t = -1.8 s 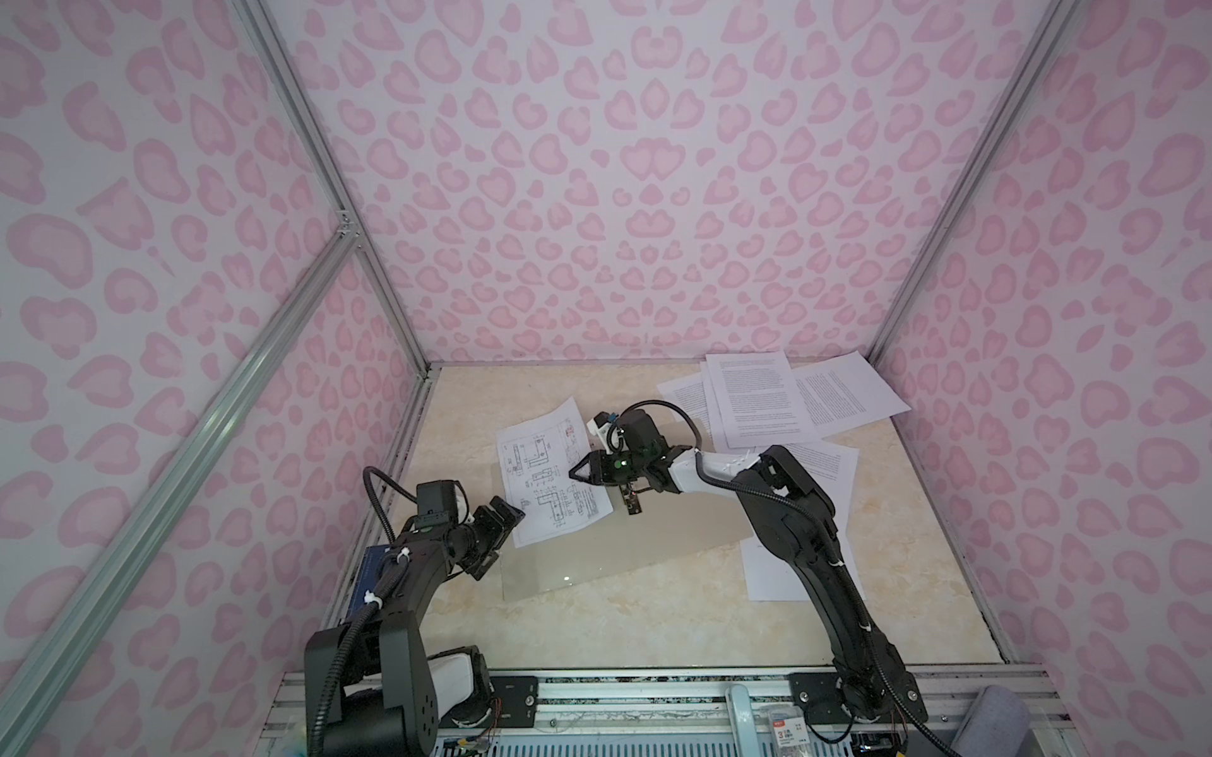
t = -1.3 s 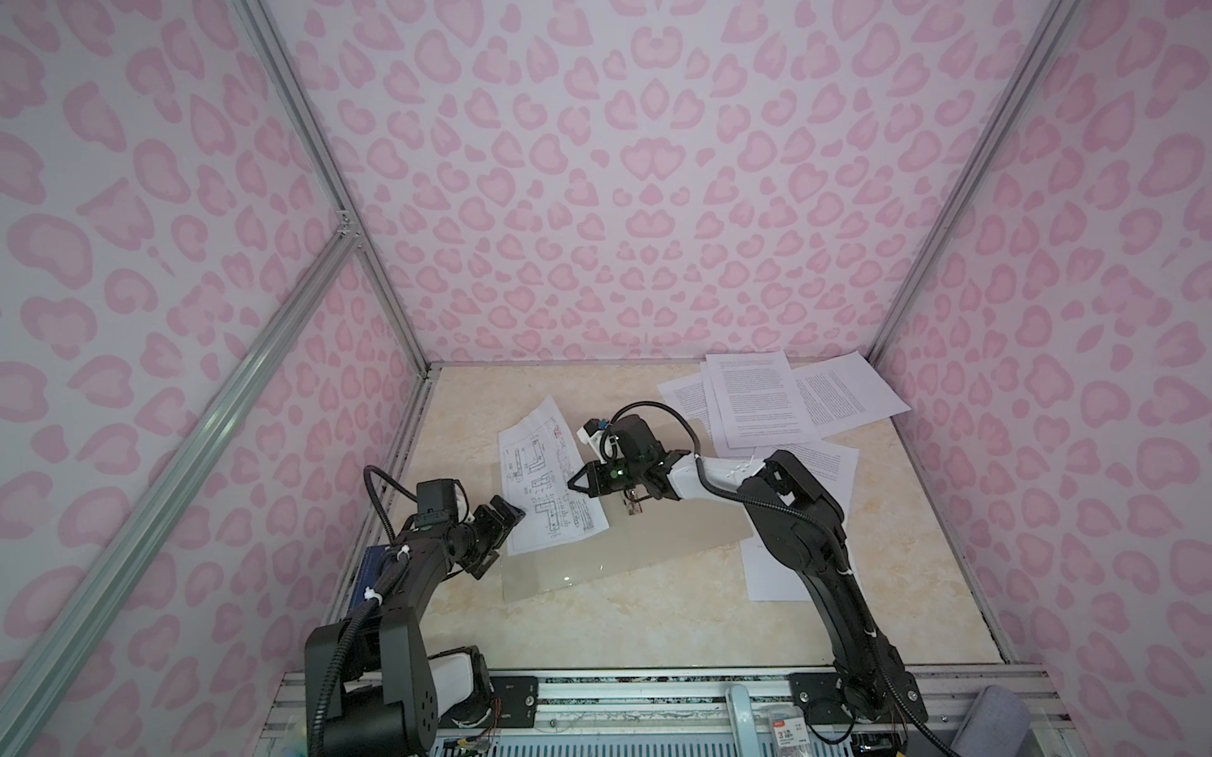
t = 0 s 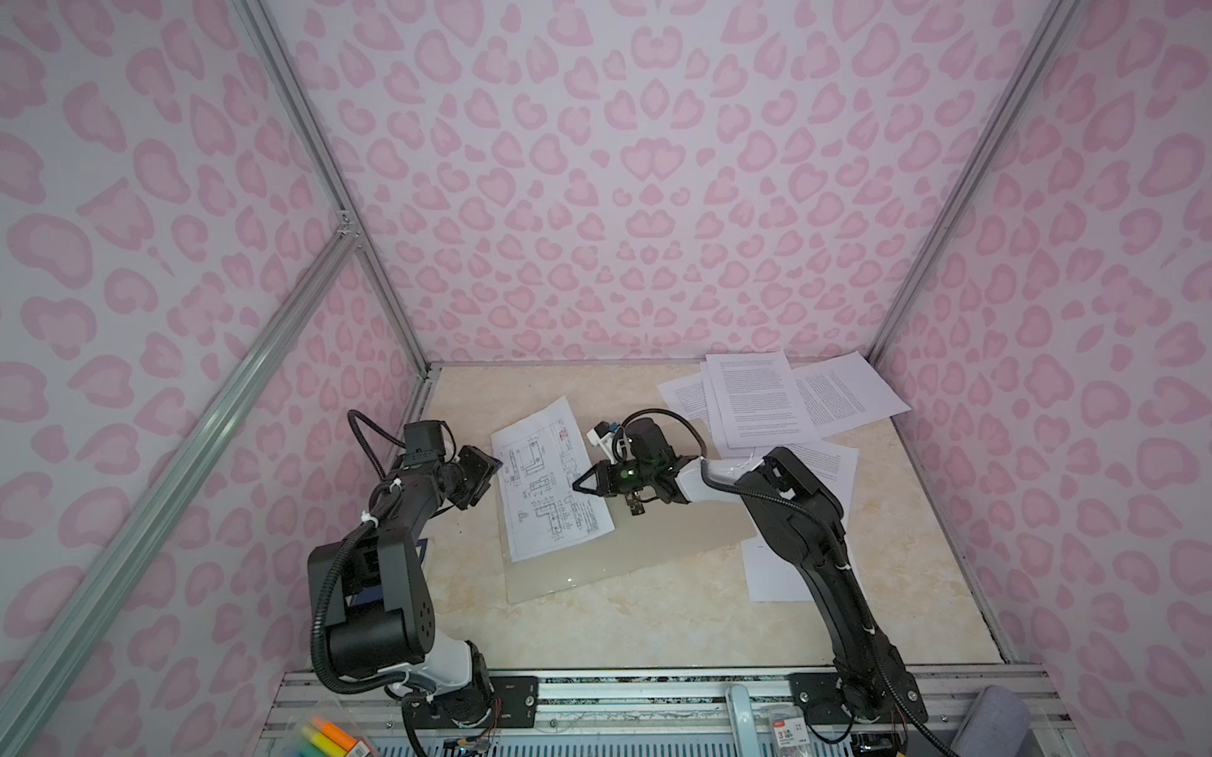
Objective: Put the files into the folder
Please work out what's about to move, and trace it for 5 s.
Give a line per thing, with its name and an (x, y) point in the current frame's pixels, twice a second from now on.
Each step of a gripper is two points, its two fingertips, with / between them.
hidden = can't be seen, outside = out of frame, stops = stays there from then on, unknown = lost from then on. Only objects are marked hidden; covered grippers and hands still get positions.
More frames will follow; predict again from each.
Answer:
robot's right gripper: (573, 486)/(574, 486) (580, 487)/(581, 487) (580, 486)/(580, 486) (580, 485)/(580, 485) (581, 492)/(582, 492) (584, 498)/(584, 498) (589, 495)/(589, 495) (584, 494)/(585, 494) (585, 495)/(586, 495) (584, 509)/(584, 509) (593, 506)/(593, 505)

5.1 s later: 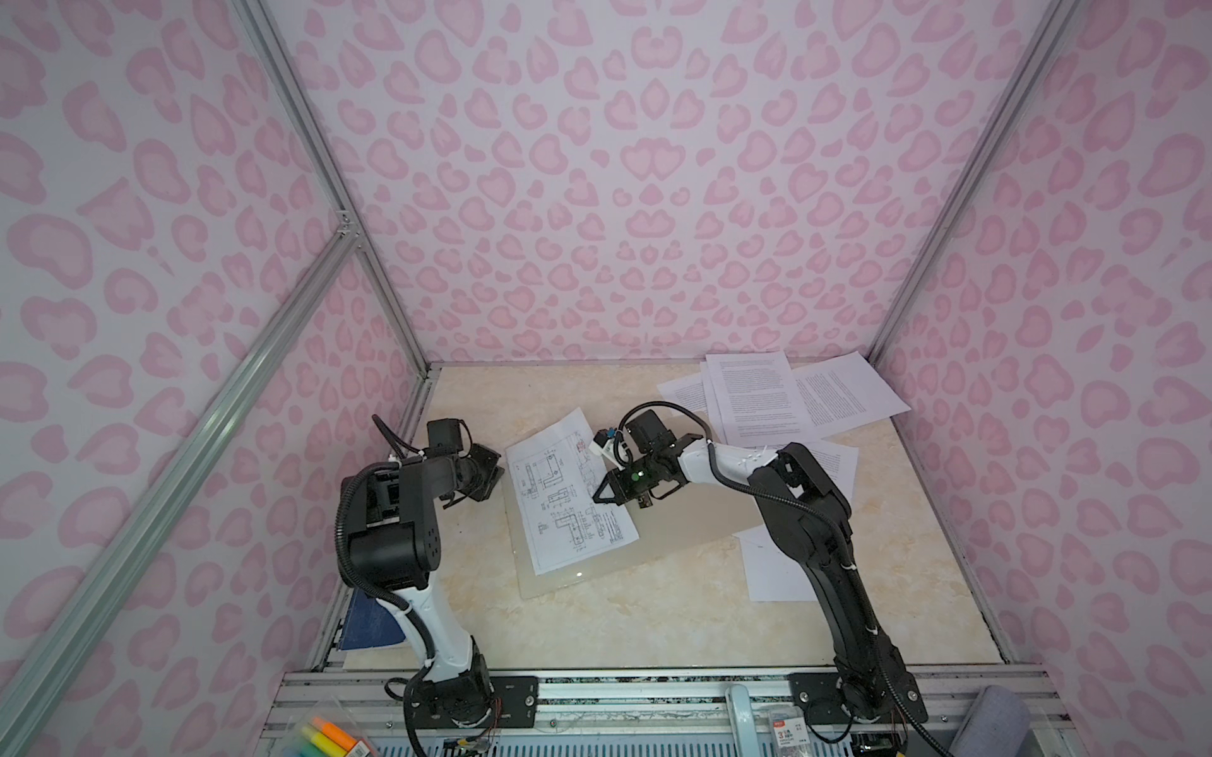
sheet with technical drawing: (568, 494) (567, 501) (565, 508) (564, 511) (564, 511) (564, 512) (564, 513) (564, 513) (564, 514) (557, 510) (543, 503)
robot's left gripper: (503, 473)/(503, 472) (503, 473)/(503, 472) (503, 473)/(503, 472) (502, 475)/(502, 474) (499, 476)/(504, 463) (526, 447)/(544, 424) (626, 476)/(657, 464) (639, 518)/(671, 510) (627, 537)/(661, 528) (611, 539)/(643, 529) (590, 539)/(623, 526)
robot's right gripper: (593, 500)/(593, 500) (588, 512)/(589, 511) (588, 518)/(589, 517) (588, 516)/(592, 514) (594, 509)/(609, 506) (629, 480)/(658, 475) (705, 457)/(742, 463) (719, 453)/(754, 463) (720, 451)/(753, 461) (720, 451)/(753, 463) (731, 447)/(764, 460)

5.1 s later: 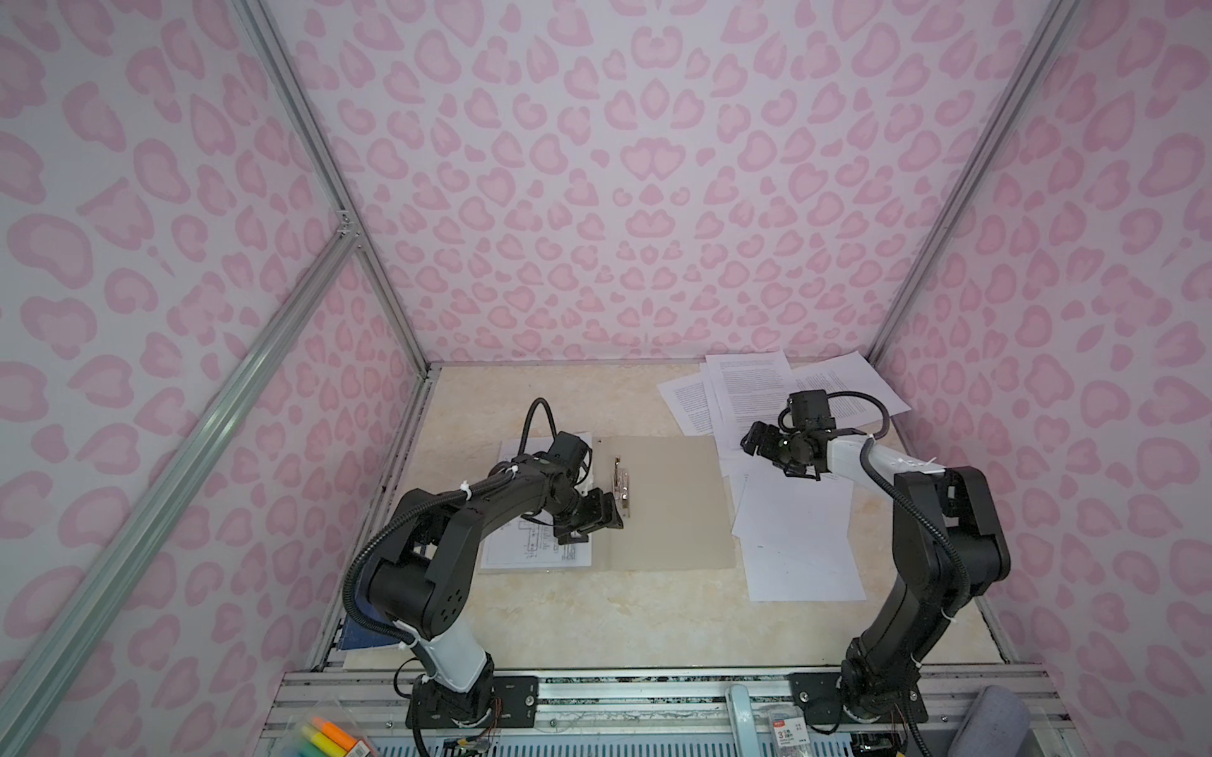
sheet with short paragraph: (795, 496) (795, 496) (795, 496) (795, 496) (793, 495) (792, 492) (800, 495) (803, 502) (800, 501) (798, 497) (792, 468)
robot's left gripper: (590, 538)/(622, 525) (644, 491)/(678, 484) (742, 508)/(775, 511) (749, 529)/(782, 531) (745, 528)/(777, 527) (745, 530)/(776, 527) (744, 529)/(773, 524) (743, 529)/(772, 523) (743, 529)/(772, 523) (742, 523)/(771, 518) (757, 485)/(789, 483)
robot's right gripper: (743, 442)/(776, 458) (817, 446)/(848, 474) (837, 476)/(866, 509) (836, 454)/(860, 484) (836, 440)/(855, 467) (823, 455)/(836, 483) (820, 470)/(832, 503) (826, 471)/(847, 505) (821, 480)/(840, 504) (830, 496)/(831, 498) (839, 467)/(840, 468)

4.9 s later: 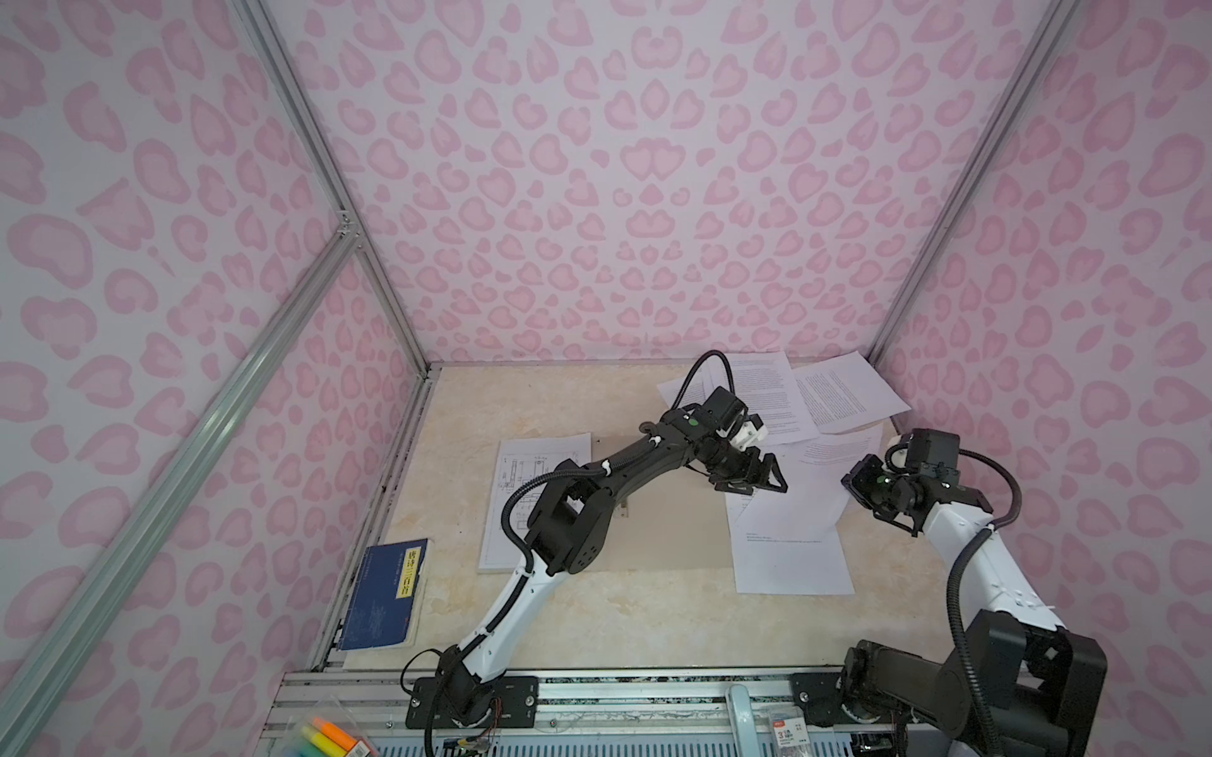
sheet with short paragraph: (799, 484) (761, 403) (665, 428) (674, 486) stops
robot's left gripper: (755, 492)/(787, 489) (668, 488)/(705, 492) (560, 460)/(608, 470) (556, 467)/(605, 475) (554, 475)/(602, 481) (553, 479)/(601, 485) stops
robot's right gripper: (843, 479)/(844, 480) (759, 398)/(760, 398) (691, 414)/(692, 414) (702, 470)/(703, 471) (696, 471)/(697, 471) (700, 482)/(701, 482) stops

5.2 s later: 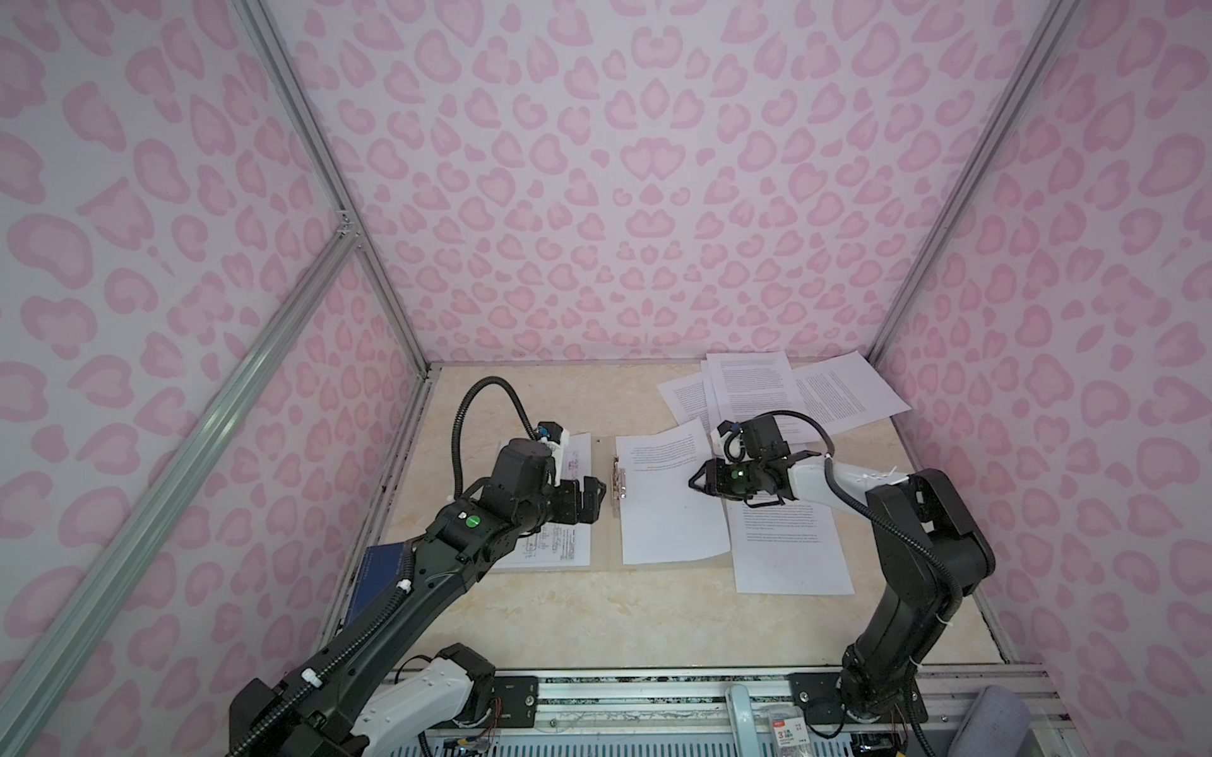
sheet half filled with text: (782, 520) (782, 520) (782, 520) (782, 520) (783, 522) (786, 528) (786, 528) (805, 513) (812, 450) (764, 460) (716, 469)
robot's left gripper: (557, 484)/(604, 487) (636, 479)/(680, 489) (755, 516)/(796, 532) (760, 536)/(801, 548) (759, 536)/(799, 544) (758, 537)/(796, 542) (759, 535)/(797, 540) (787, 522)/(825, 536) (724, 478)/(767, 503) (545, 462)/(599, 474) (525, 482)/(580, 493)
robot's right gripper: (690, 483)/(705, 486) (763, 458)/(798, 477) (814, 443)/(843, 467) (798, 424)/(820, 446) (803, 457)/(822, 485) (815, 493)/(831, 528) (826, 516)/(830, 522) (849, 501)/(851, 503) (812, 428)/(813, 429) (713, 392)/(715, 392) (710, 445)/(711, 445)

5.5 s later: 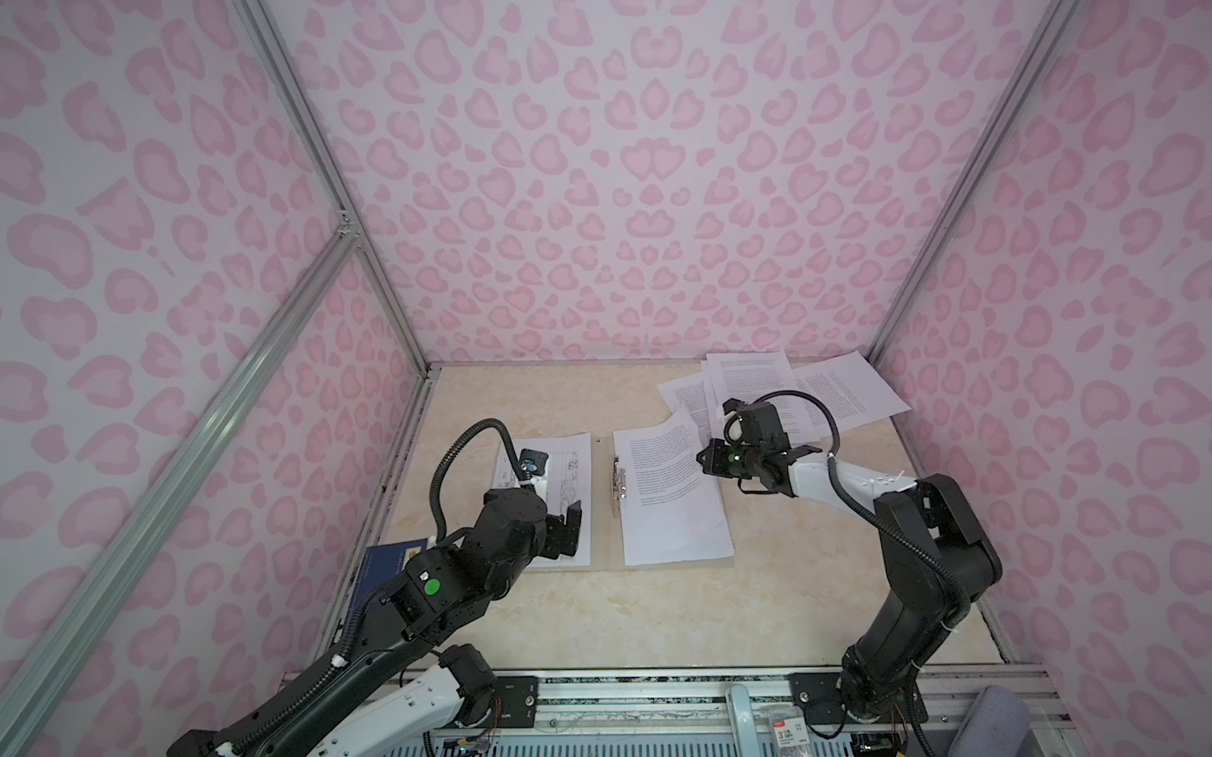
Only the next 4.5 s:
robot's left gripper: (524, 490)/(578, 503) (523, 491)/(578, 504) (523, 491)/(578, 504) (524, 492)/(578, 504) (524, 492)/(578, 505) (529, 491)/(583, 504) (605, 474)/(654, 487) (667, 461)/(712, 472) stops
robot's right gripper: (697, 457)/(699, 457) (697, 469)/(698, 470) (698, 475)/(699, 475) (700, 475)/(701, 476) (699, 479)/(701, 480) (692, 482)/(719, 488) (766, 432)/(803, 450) (813, 410)/(837, 431) (801, 403)/(815, 420) (795, 395)/(802, 409)

